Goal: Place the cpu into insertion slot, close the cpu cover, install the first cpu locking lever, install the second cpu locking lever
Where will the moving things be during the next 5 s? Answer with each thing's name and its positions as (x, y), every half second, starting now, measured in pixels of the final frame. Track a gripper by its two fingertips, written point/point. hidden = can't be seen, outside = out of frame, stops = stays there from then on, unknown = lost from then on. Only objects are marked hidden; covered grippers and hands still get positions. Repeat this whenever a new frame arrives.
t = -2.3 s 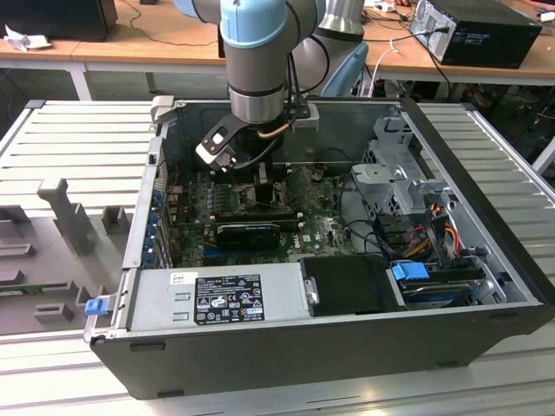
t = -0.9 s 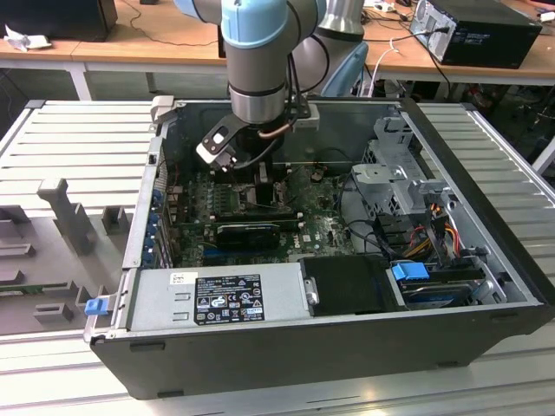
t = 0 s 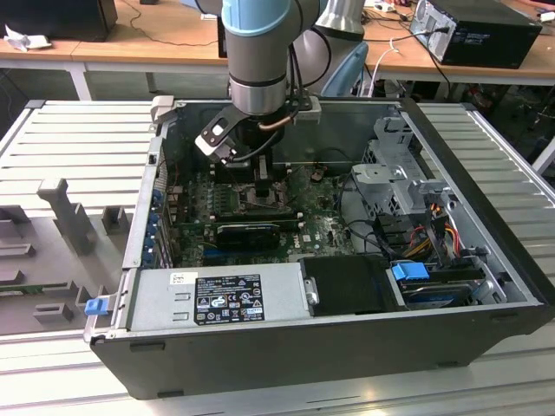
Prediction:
gripper: (263, 199)/(262, 191) (262, 194)/(262, 194) (262, 193)/(262, 192) (262, 191)/(262, 191) (262, 190)/(262, 189) (266, 189)/(266, 189) (273, 189)/(273, 189) (277, 184)/(277, 184) (279, 178)/(279, 178) (285, 176)/(285, 176) (289, 173)/(289, 173)

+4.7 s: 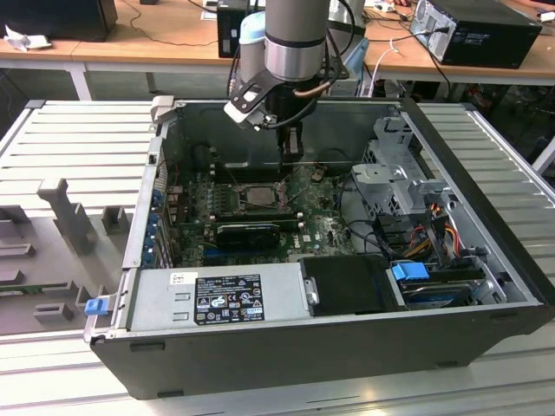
gripper: (286, 174)/(286, 174) (294, 173)/(294, 173) (304, 173)/(304, 172) (314, 173)/(314, 172) (317, 176)/(317, 176) (317, 178)/(317, 178) (314, 179)/(314, 178) (311, 179)/(311, 178) (309, 179)/(309, 178) stops

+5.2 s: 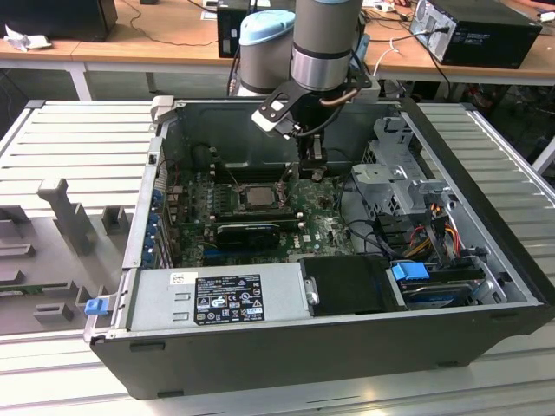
metal CPU socket cover: (287, 182) (286, 182) (285, 182) (283, 182) (282, 181) (277, 183) (264, 194) stops
gripper: (304, 179)/(304, 179) (302, 179)/(302, 179) (300, 179)/(300, 179) (298, 179)/(297, 179) (295, 179)/(295, 179) (292, 179)/(292, 179) (285, 179)/(285, 179) (281, 184)/(280, 184) (273, 188)/(273, 188) (266, 189)/(266, 189) (262, 189)/(262, 189)

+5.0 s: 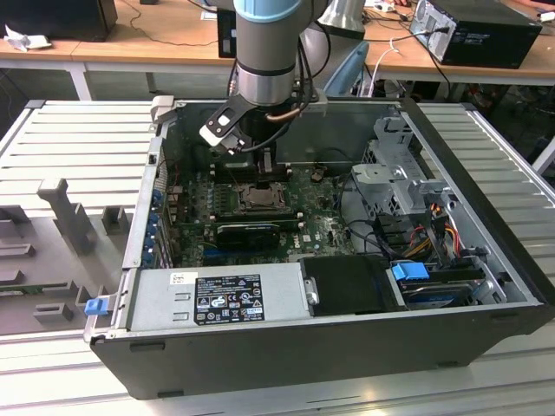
gripper: (262, 189)/(262, 189) (260, 189)/(260, 189) (259, 188)/(259, 188) (260, 187)/(259, 186) (260, 185)/(260, 185) (260, 182)/(260, 182) (260, 177)/(260, 176) (260, 168)/(260, 168) (261, 164)/(261, 163) stops

